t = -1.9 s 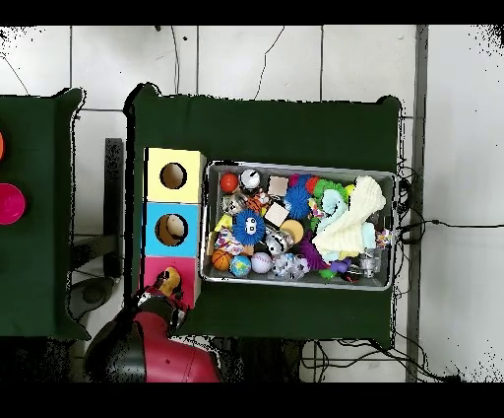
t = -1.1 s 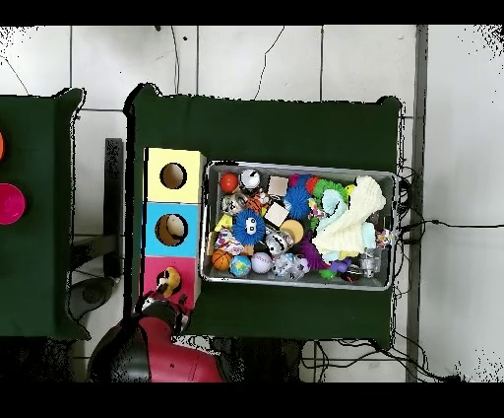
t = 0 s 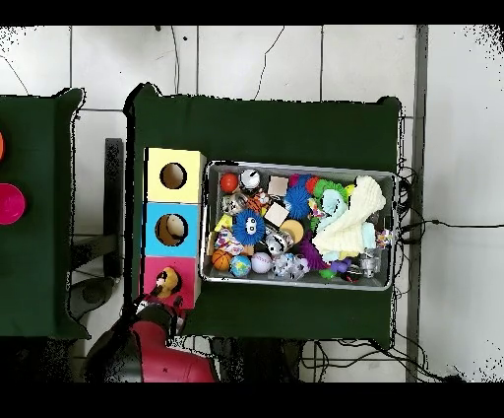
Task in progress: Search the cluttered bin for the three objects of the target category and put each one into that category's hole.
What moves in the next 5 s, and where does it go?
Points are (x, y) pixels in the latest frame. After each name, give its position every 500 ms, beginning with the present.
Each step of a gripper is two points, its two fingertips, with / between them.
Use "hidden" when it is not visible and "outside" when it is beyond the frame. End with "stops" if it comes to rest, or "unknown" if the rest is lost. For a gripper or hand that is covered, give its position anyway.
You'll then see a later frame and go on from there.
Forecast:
robot gripper: (151, 287)/(176, 299) (145, 302)/(168, 313) (145, 301)/(168, 313) (145, 299)/(168, 311) (150, 296)/(164, 303) (154, 290)/(161, 294) (154, 290)/(161, 294) (159, 284)/(166, 288) (165, 273)/(172, 277) (167, 265)/(175, 269) (166, 263)/(174, 267)

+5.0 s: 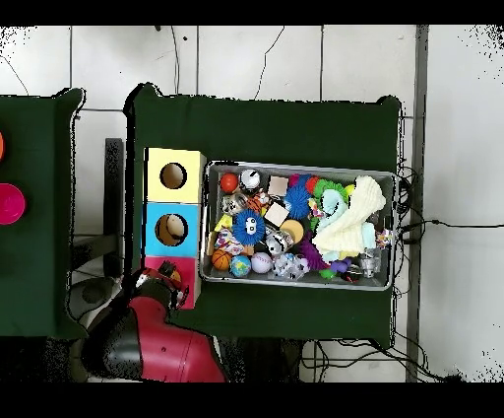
robot gripper: (165, 263)/(173, 267) (171, 261)/(179, 264) (173, 259)/(181, 262) (172, 259)/(180, 262) (168, 266)/(176, 269) (162, 268)/(171, 272) (164, 267)/(172, 271) (170, 264)/(178, 268) (170, 264)/(178, 268) (158, 270)/(166, 274) (152, 276)/(160, 280)

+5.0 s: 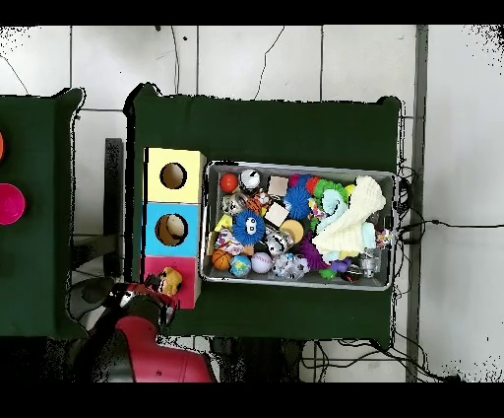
robot gripper: (152, 276)/(160, 280) (171, 276)/(179, 279) (176, 280)/(184, 283) (167, 296)/(175, 299) (168, 307)/(176, 310) (172, 311)/(180, 314) (172, 312)/(180, 315) (169, 308)/(176, 312) (175, 293)/(183, 296) (181, 279)/(189, 282) (184, 269)/(191, 272)

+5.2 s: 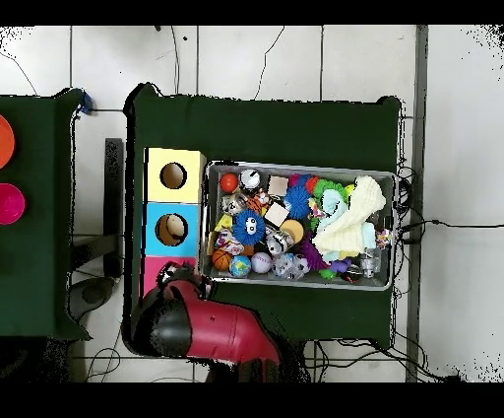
robot gripper: (184, 266)/(191, 269) (204, 244)/(212, 247) (227, 226)/(235, 229) (238, 219)/(246, 222) (241, 219)/(249, 223) (246, 212)/(254, 215) (244, 200)/(266, 209) (244, 194)/(268, 203) (245, 194)/(268, 203) (248, 195)/(271, 204) (249, 195)/(273, 205)

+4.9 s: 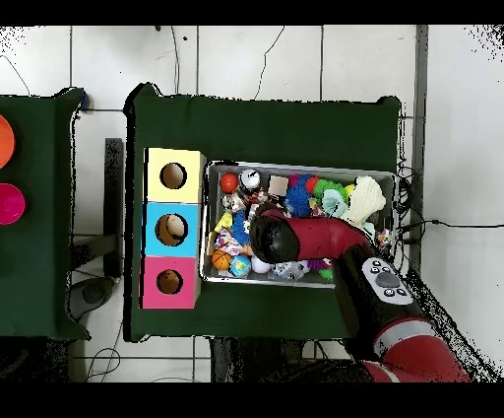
striped plush tiger: (258, 201) (257, 200) (254, 200) (252, 200) (252, 200) (253, 198) (255, 194) (257, 187) (253, 193) (242, 216) (235, 237)
robot gripper: (250, 196)/(273, 205) (246, 195)/(270, 204) (243, 195)/(266, 204) (241, 195)/(265, 205) (242, 197)/(263, 205) (245, 197)/(260, 203) (247, 193)/(262, 199) (249, 187)/(263, 194) (245, 193)/(259, 200) (234, 215)/(248, 222) (227, 238)/(241, 244)

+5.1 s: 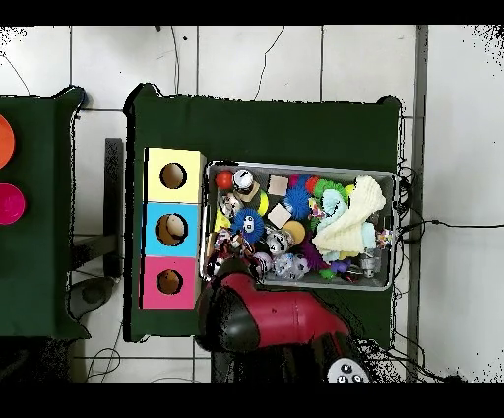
striped plush tiger: (233, 244) (226, 252) (210, 257) (194, 269) (188, 277) (183, 282) (181, 283) (178, 285) (173, 287) stops
robot gripper: (225, 244)/(239, 251) (218, 253)/(232, 259) (202, 257)/(216, 263) (185, 269)/(200, 275) (179, 277)/(193, 284) (174, 282)/(188, 288) (172, 283)/(186, 290) (169, 285)/(183, 291) (164, 287)/(178, 293) stops

